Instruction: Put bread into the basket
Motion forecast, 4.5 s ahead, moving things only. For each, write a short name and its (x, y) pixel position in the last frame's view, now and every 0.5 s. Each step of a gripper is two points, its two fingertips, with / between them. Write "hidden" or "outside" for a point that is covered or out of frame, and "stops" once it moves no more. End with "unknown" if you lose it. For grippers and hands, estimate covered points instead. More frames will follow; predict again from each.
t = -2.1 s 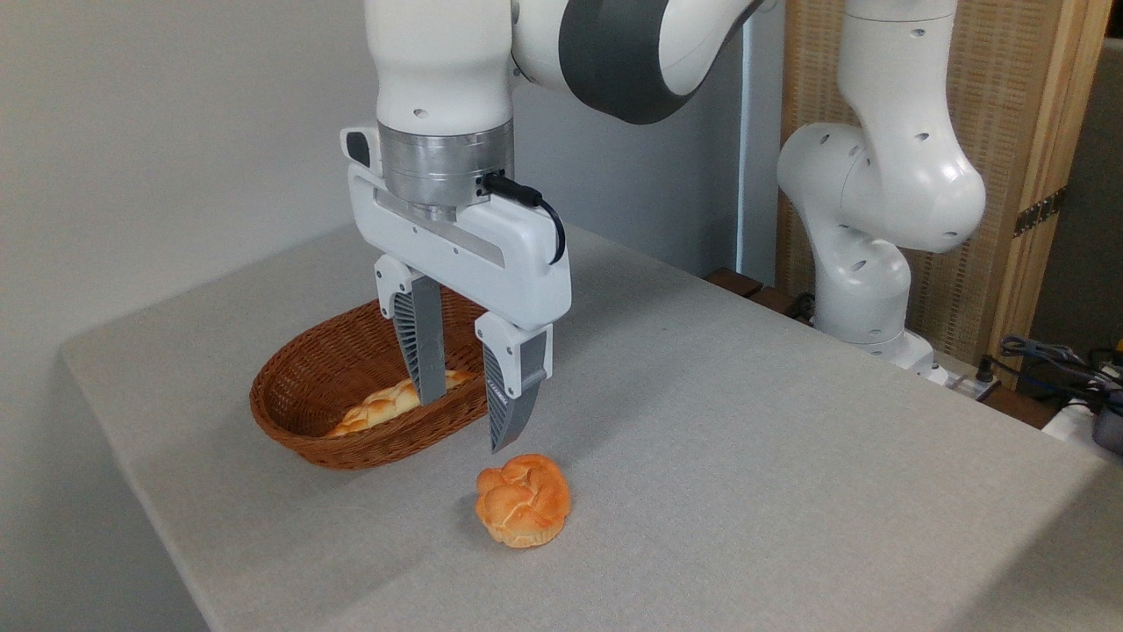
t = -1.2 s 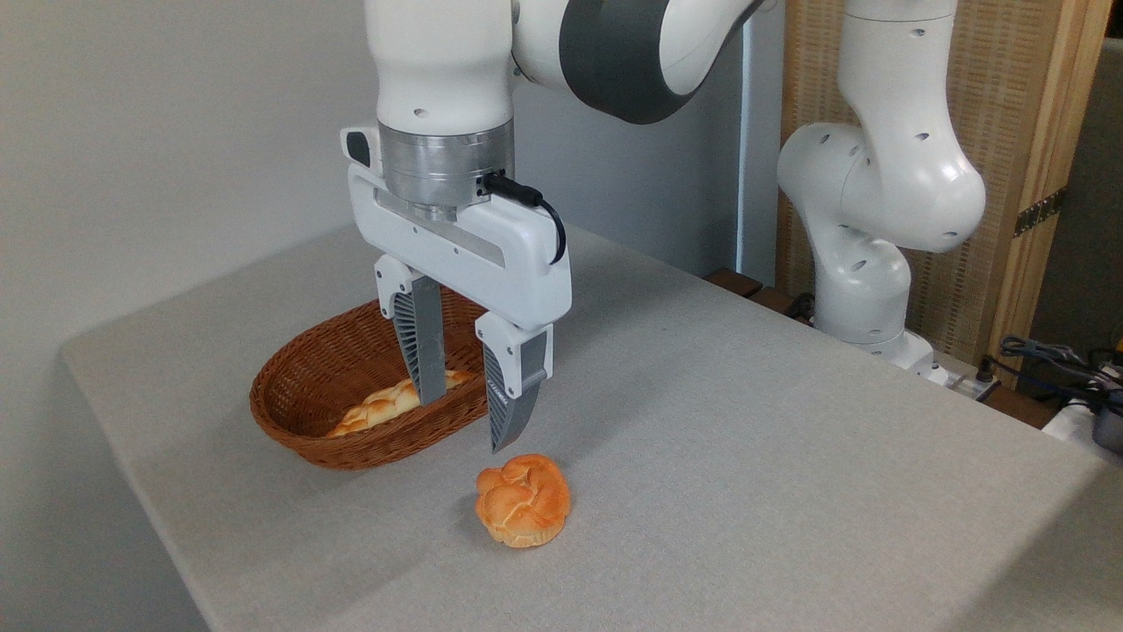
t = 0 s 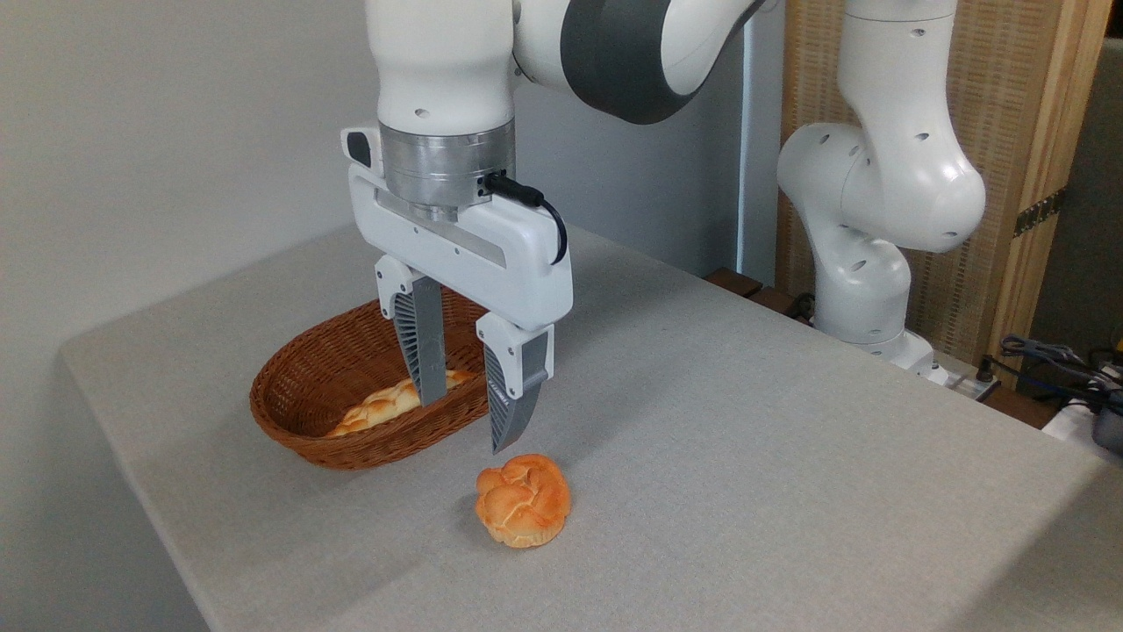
round knotted bread roll: (523, 500) (523, 500) (523, 500) (522, 500) (520, 499) (521, 501) (498, 492) (420, 414) (378, 368) (376, 369)
robot gripper: (430, 406)/(495, 455) (444, 419)/(506, 468) (458, 433)/(518, 482) (476, 451)/(533, 501) (501, 476)/(554, 528) (508, 482)/(551, 525) (488, 471)/(521, 506) (415, 394)/(443, 424) (371, 340)/(403, 375) (363, 328)/(405, 372)

